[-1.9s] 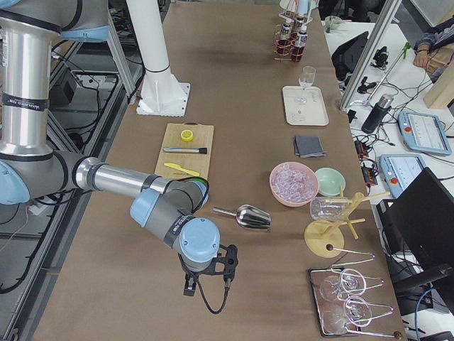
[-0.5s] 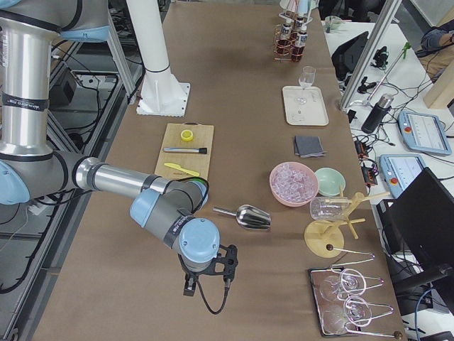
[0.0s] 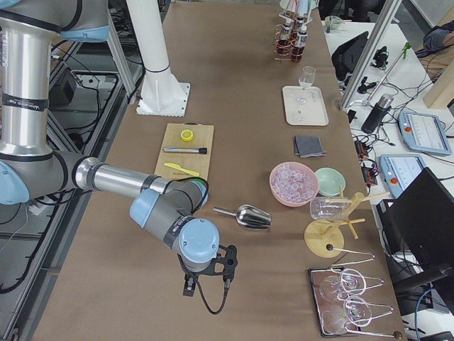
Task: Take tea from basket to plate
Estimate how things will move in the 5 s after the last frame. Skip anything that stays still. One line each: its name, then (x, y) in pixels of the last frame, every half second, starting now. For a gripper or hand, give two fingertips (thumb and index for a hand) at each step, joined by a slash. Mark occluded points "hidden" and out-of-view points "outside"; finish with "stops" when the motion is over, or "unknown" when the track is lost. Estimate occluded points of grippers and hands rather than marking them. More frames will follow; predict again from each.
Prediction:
copper wire basket: (290, 40) (290, 40) (290, 40) (290, 40) (290, 39) (289, 38) (281, 34) (273, 30) (266, 30) (260, 42) (253, 54)
tea bottle with white cap: (299, 43) (299, 43) (299, 43) (299, 43) (299, 43) (298, 42) (291, 38) (285, 34) (278, 34) (271, 46) (264, 57)
tea bottle with white cap: (284, 37) (284, 37) (284, 37) (284, 37) (284, 36) (282, 35) (276, 28) (268, 23) (261, 23) (254, 36) (247, 49)
tea bottle with white cap: (297, 33) (297, 33) (297, 33) (296, 32) (296, 32) (294, 31) (286, 25) (280, 20) (273, 20) (267, 31) (262, 43)
person's hand: outside outside outside outside outside outside outside outside (441, 59)/(441, 67) (435, 64)/(433, 71) (429, 68)/(426, 75)
robot's left gripper: outside outside outside outside (299, 3)/(285, 4) (294, 4)/(290, 5) outside outside outside (270, 0)/(266, 0) (261, 14)/(257, 13)

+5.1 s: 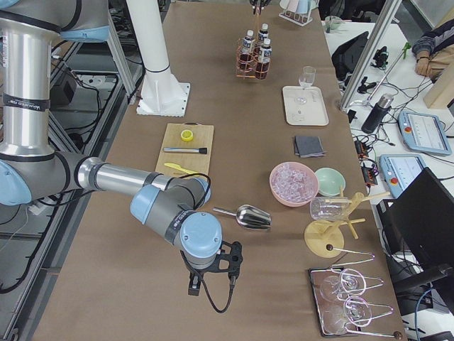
copper wire basket: (253, 55) (242, 62) (238, 67) (237, 73) (236, 78) stops
tea bottle with white cap: (263, 59) (253, 67) (249, 73) (249, 79) (248, 84) (248, 85) (248, 85) (248, 85) (248, 85) (250, 81) (253, 72)
tea bottle with white cap: (246, 51) (237, 56) (233, 62) (232, 68) (231, 74) stops
tea bottle with white cap: (261, 44) (252, 50) (248, 55) (247, 60) (246, 65) stops
robot's left gripper: (259, 16)/(255, 15) (253, 24)/(249, 23) (248, 31)/(244, 30) (247, 39)/(243, 38) (247, 43)/(242, 42) stops
robot's right gripper: (201, 253)/(196, 284) (194, 255)/(188, 285) (206, 233)/(200, 262) (237, 180)/(232, 201) (248, 135)/(243, 155) (253, 92)/(245, 107) (255, 67)/(246, 77) (260, 62)/(252, 71) (253, 64)/(246, 72) (252, 69)/(249, 73) (254, 56)/(250, 60)

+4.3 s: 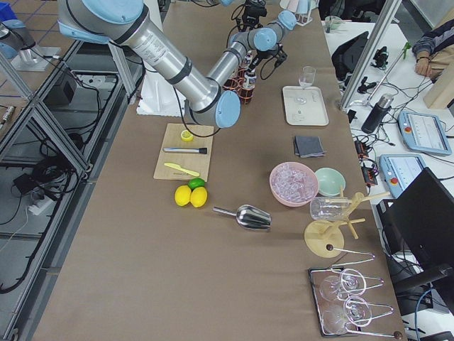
copper wire basket: (236, 80) (237, 79) (238, 79) (241, 67) (245, 54) (249, 40) (253, 30) (261, 21) (274, 16) (280, 20) (286, 24)
tea bottle with white cap: (248, 85) (251, 76) (254, 67) (271, 74) (291, 84) (306, 93) (306, 94) (304, 95) stops
tea bottle with white cap: (231, 75) (231, 75) (231, 74) (235, 63) (239, 51) (244, 39) (249, 27) (256, 17) (267, 12) (273, 16) (279, 21)
tea bottle with white cap: (245, 67) (245, 66) (245, 66) (249, 57) (252, 46) (256, 35) (259, 23) (265, 14) (278, 10) (285, 14) (291, 17)
robot's left gripper: (247, 44)/(243, 43) (247, 44)/(243, 44) (247, 44)/(243, 44) (251, 40)/(247, 39) (258, 19)/(253, 18) (262, 5)/(258, 5) outside outside outside outside outside
robot's right gripper: (252, 68)/(248, 72) (253, 66)/(250, 70) (254, 47)/(250, 51) (274, 52)/(271, 56) (299, 68)/(297, 72) (307, 76)/(306, 81) (306, 79)/(307, 84) (304, 78)/(306, 82) (302, 78)/(304, 82) (300, 74)/(305, 83) (298, 69)/(305, 80)

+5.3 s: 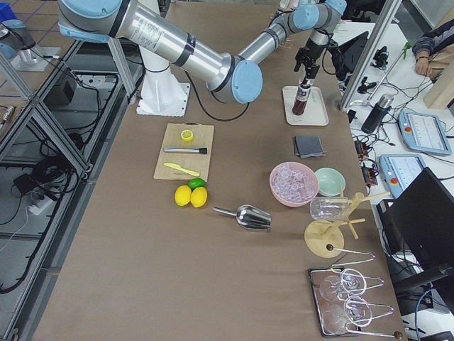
copper wire basket: (290, 27) (295, 28) (296, 29) (297, 30) (297, 31) (297, 31) (297, 36) stops
tea bottle with white cap: (283, 23) (288, 25) (289, 26) (289, 27) (289, 28) (289, 28) (290, 32) stops
tea bottle with white cap: (296, 20) (300, 21) (301, 22) (301, 22) (302, 23) (302, 24) (303, 27) stops
person's hand: (428, 69)/(425, 75) (428, 69)/(425, 75) (428, 69)/(425, 75) (428, 69)/(425, 75) (428, 69)/(425, 75) (428, 69)/(425, 75) (428, 69)/(425, 75) (428, 68)/(425, 75) (428, 68)/(425, 74) (433, 60)/(431, 65) (444, 44)/(444, 45)
robot's right gripper: (295, 73)/(302, 85) (285, 95)/(294, 109) (263, 139)/(271, 156) (228, 203)/(231, 228) (208, 238)/(205, 267) (208, 243)/(204, 271) (229, 244)/(221, 270) (238, 245)/(229, 272) stops

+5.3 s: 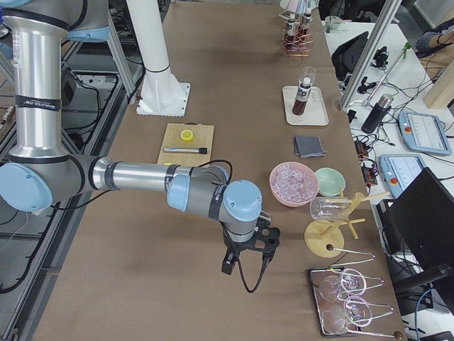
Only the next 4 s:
robot's left gripper: outside/(264, 1) outside/(262, 0) outside outside stops
robot's right gripper: (240, 241)/(230, 267) (238, 240)/(227, 267) (238, 239)/(227, 266) (237, 239)/(226, 265) (232, 242)/(221, 269) stops

